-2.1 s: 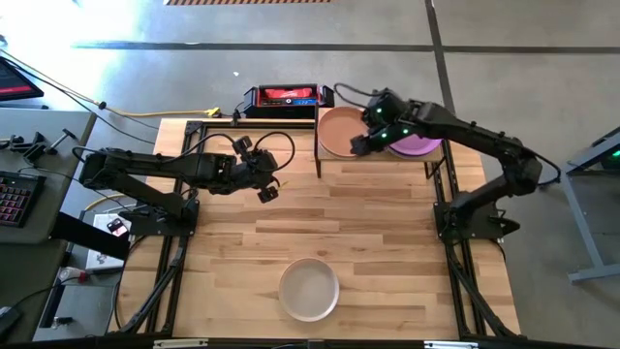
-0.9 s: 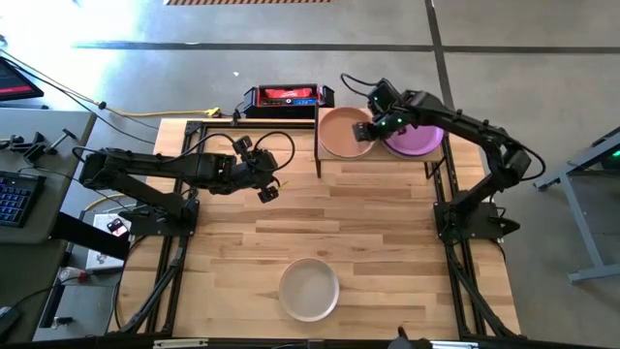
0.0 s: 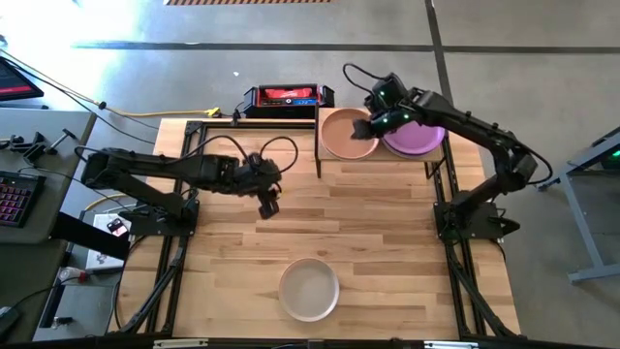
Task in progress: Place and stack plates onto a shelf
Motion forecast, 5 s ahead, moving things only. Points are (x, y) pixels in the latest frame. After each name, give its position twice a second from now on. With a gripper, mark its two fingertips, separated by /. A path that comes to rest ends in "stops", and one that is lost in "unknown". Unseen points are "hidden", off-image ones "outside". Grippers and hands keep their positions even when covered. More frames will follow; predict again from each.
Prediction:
white plate: (309, 290) (309, 290) (309, 290) (309, 290) (309, 290) (309, 290) (306, 290) (301, 290) (303, 249) (305, 196) (305, 163)
robot's left gripper: (278, 180)/(281, 189) (282, 219)/(285, 227) (287, 239)/(288, 247) (293, 254)/(295, 262) (291, 261)/(293, 269) (292, 259)/(294, 267) (293, 266)/(294, 268) (294, 266)/(294, 266) (296, 232)/(296, 232) (283, 172)/(283, 172) (280, 144)/(280, 144)
robot's right gripper: (352, 138)/(356, 137) (351, 151)/(353, 150) (350, 164)/(353, 162) (350, 178)/(354, 176) (350, 182)/(354, 179) (350, 181)/(354, 178) (350, 180)/(354, 178) (351, 181)/(355, 178) (352, 181)/(356, 179) (345, 169)/(350, 164) (330, 151)/(334, 143)

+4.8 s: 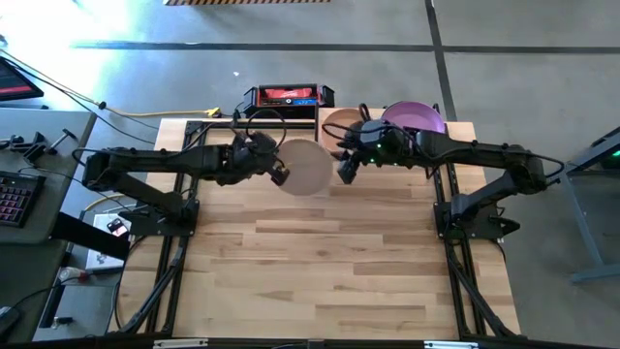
white plate: (303, 167) (309, 155) (312, 157) (315, 160) (327, 146) (345, 122) (354, 126) (354, 127) (350, 129) stops
robot's left gripper: (277, 150)/(277, 150) (284, 139)/(284, 139) (286, 138)/(286, 139) (292, 143)/(297, 148) (282, 131)/(288, 138) (277, 134)/(283, 141) stops
robot's right gripper: (333, 153)/(338, 146) (331, 149)/(336, 141) (334, 143)/(334, 142) (336, 144)/(336, 144) (350, 127)/(350, 127) (370, 117)/(370, 117) (381, 121)/(381, 121) (381, 124)/(381, 124) (375, 127)/(375, 127) (373, 125)/(379, 126) (373, 122)/(380, 122)

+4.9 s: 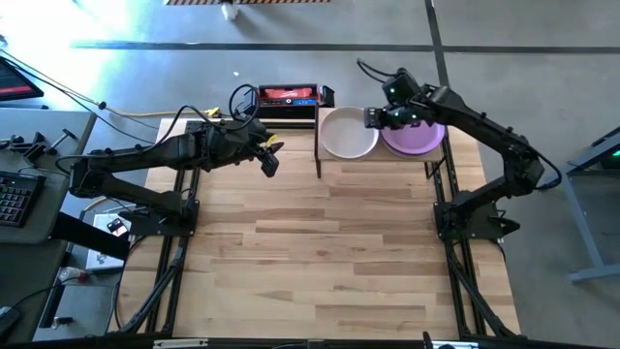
robot's left gripper: (277, 136)/(283, 143) (276, 136)/(283, 143) (277, 135)/(283, 143) (276, 135)/(283, 143) (276, 135)/(282, 142) (257, 132)/(263, 139) (247, 157)/(251, 164) (246, 181)/(248, 190) (249, 192)/(250, 200) stops
robot's right gripper: (372, 124)/(379, 124) (362, 141)/(368, 141) (349, 167)/(354, 165) (350, 159)/(356, 157) (350, 154)/(356, 151) (357, 152)/(361, 146) (369, 177)/(372, 171) (364, 190)/(365, 184) (367, 198)/(367, 192) (370, 202)/(371, 196) (374, 202)/(376, 198)

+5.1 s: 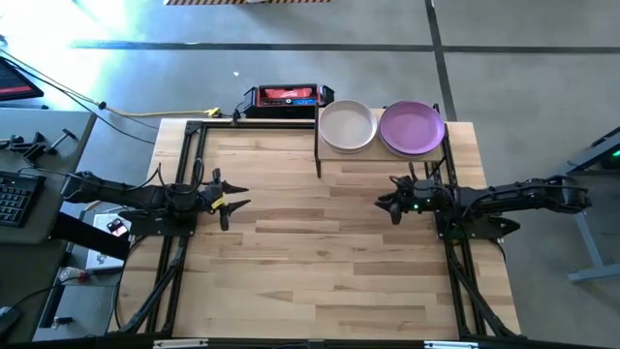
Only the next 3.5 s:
robot's right gripper: (375, 203)/(377, 199) (376, 203)/(378, 198) (377, 201)/(379, 195) (384, 189)/(385, 184) (391, 185)/(391, 179) stops

